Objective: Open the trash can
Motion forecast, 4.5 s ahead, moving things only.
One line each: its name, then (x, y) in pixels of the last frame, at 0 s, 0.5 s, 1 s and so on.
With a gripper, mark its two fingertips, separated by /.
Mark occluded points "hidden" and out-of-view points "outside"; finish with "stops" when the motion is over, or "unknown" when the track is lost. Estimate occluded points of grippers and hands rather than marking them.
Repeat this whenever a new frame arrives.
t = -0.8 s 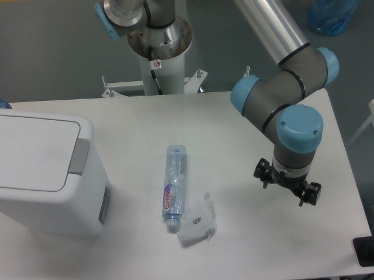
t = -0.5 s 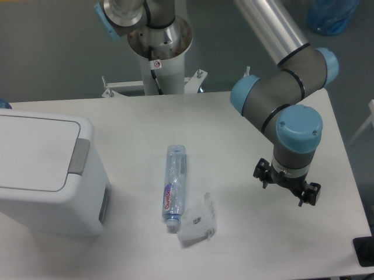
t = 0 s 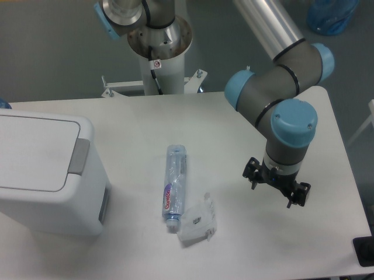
gripper: (289, 206)/(256, 189) (260, 208)/(225, 193) (223, 191)/(185, 179) (164, 170)/(122, 153) (136, 159)/(93, 145) (129, 171)/(86, 159) (127, 171)/(85, 159) (126, 169)/(84, 158) (147, 182)/(102, 171) (217, 196)/(174, 185)

